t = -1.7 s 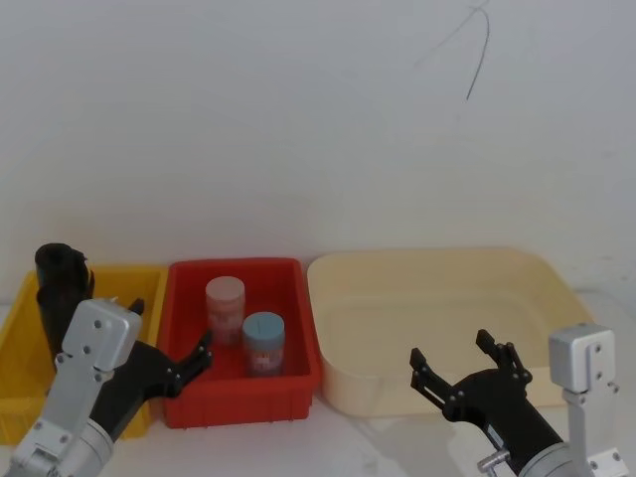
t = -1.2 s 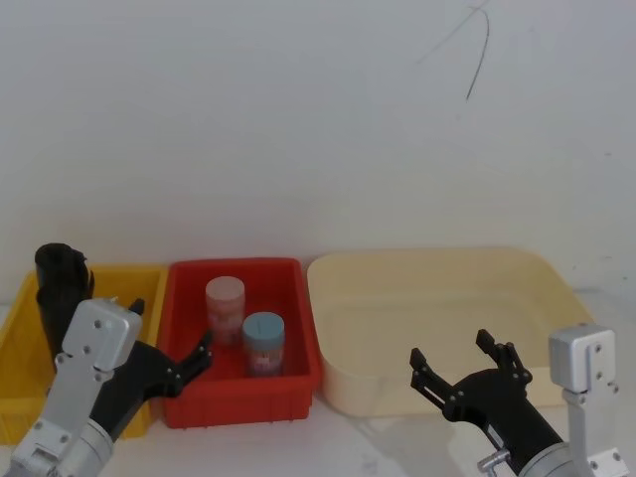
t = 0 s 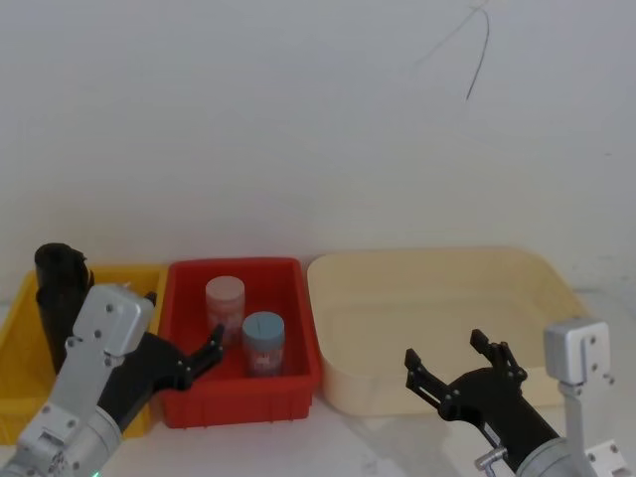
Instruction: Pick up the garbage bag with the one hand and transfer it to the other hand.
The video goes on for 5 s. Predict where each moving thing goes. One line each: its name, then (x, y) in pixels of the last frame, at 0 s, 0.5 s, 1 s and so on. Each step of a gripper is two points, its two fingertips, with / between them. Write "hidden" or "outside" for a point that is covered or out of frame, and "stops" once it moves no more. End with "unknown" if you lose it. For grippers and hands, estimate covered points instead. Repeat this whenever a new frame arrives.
robot's left gripper: (171, 297)/(233, 332) (134, 314)/(205, 348) (37, 339)/(122, 362) outside/(81, 355) (23, 309)/(98, 328) (45, 285)/(114, 301) (59, 282)/(124, 298) (73, 282)/(132, 296) (89, 285)/(123, 293) stops
robot's right gripper: (415, 351)/(478, 331) (355, 347)/(416, 321) (285, 336)/(348, 304) (254, 323)/(315, 291) (241, 323)/(299, 292) (244, 318)/(301, 288) (260, 312)/(316, 285) (272, 312)/(326, 286) (265, 323)/(319, 295) (251, 344)/(306, 312) (230, 336)/(286, 305)

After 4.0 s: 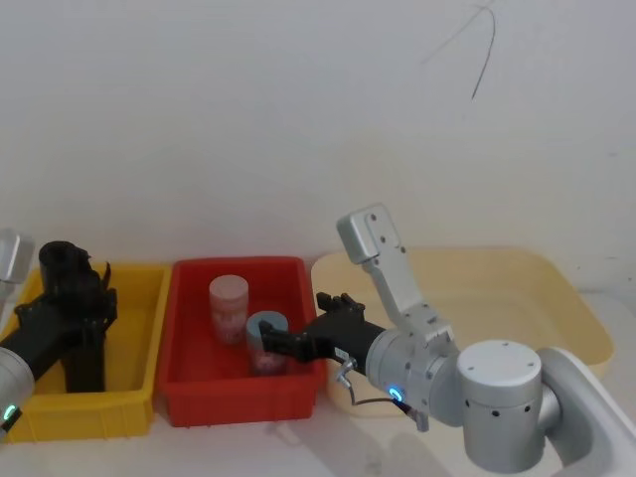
black garbage bag roll: (81, 332) (81, 332) (82, 332) (82, 332) (80, 332) (79, 332) (79, 332) (79, 332) (79, 332) (79, 332) (85, 287)
toothpick jar with blue lid: (265, 345) (265, 345) (265, 345) (265, 345) (265, 345) (263, 345) (259, 346) (256, 346) (256, 346) (256, 346) (258, 302)
robot's left gripper: (89, 285)/(123, 293) (92, 285)/(122, 292) (92, 285)/(122, 292) (92, 285)/(122, 292) (92, 285)/(122, 292) (92, 285)/(122, 292) (92, 285)/(122, 292) (92, 285)/(122, 292) (92, 285)/(122, 292) (92, 285)/(122, 292) (92, 261)/(123, 269)
robot's right gripper: (265, 323)/(319, 295) (251, 344)/(306, 312) (230, 336)/(286, 305) (216, 331)/(271, 301) (228, 324)/(281, 296) (230, 331)/(280, 300) (231, 335)/(274, 306) (236, 333)/(267, 311) (236, 333)/(267, 312) (235, 333)/(267, 312) (230, 315)/(263, 293)

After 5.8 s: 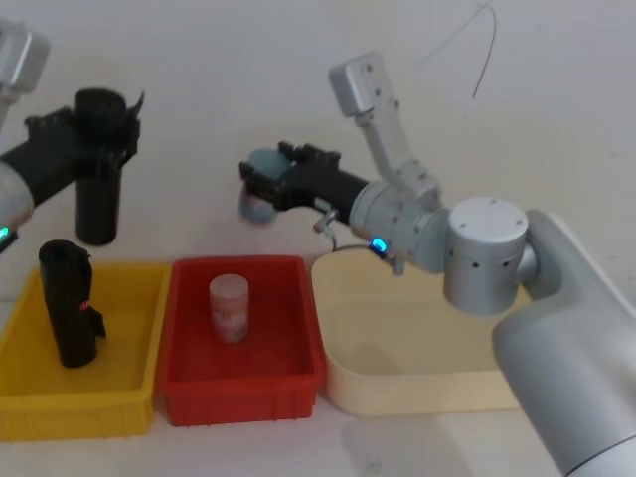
black garbage bag roll: (98, 166) (156, 118) (224, 99) (253, 95) stops
toothpick jar with blue lid: (263, 186) (351, 165) (453, 190) (490, 236) (451, 329) (406, 310) (406, 310) (406, 309) (402, 312) stops
robot's left gripper: (117, 109)/(149, 125) (175, 63)/(203, 82) (253, 51)/(274, 68) (278, 47)/(298, 65) (283, 45)/(302, 64) stops
robot's right gripper: (245, 162)/(280, 144) (330, 140)/(364, 122) (443, 167)/(479, 151) (480, 198)/(515, 182) (456, 209)/(499, 188) (444, 215)/(497, 188) stops

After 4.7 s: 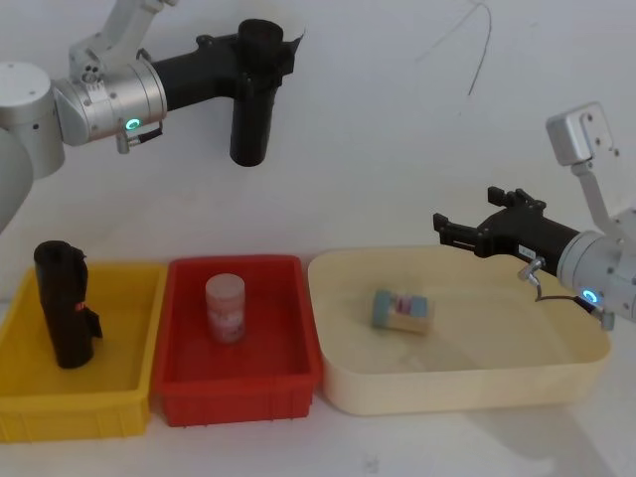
robot's right gripper: (442, 216)/(494, 189) (442, 216)/(494, 189) (442, 216)/(494, 189) (442, 216)/(494, 189) (442, 216)/(494, 189) (438, 213)/(490, 186) (394, 199)/(441, 167) (324, 190)/(366, 153) (244, 172)/(284, 135) (224, 139)/(271, 108) (231, 121)/(281, 95)

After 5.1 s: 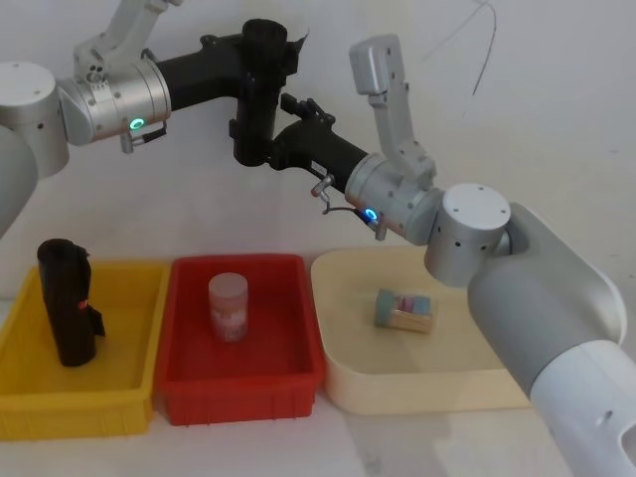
black garbage bag roll: (258, 92) (258, 92) (254, 92) (252, 92) (251, 91) (251, 91) (291, 97) (389, 124) (432, 195) (475, 267) (519, 338)
robot's left gripper: (284, 45)/(304, 63) (284, 45)/(304, 63) (284, 45)/(304, 63) (284, 45)/(304, 63) (284, 45)/(304, 63) (280, 41)/(309, 68) (273, 36)/(314, 74) stops
robot's right gripper: (231, 120)/(280, 95) (221, 108)/(271, 84) (225, 97)/(259, 81) (225, 95)/(255, 81) (225, 94)/(254, 80) (225, 93)/(254, 79) (271, 97)/(300, 84) (372, 123)/(401, 112) (430, 134)/(460, 123) (428, 127)/(476, 108) (427, 126)/(479, 104)

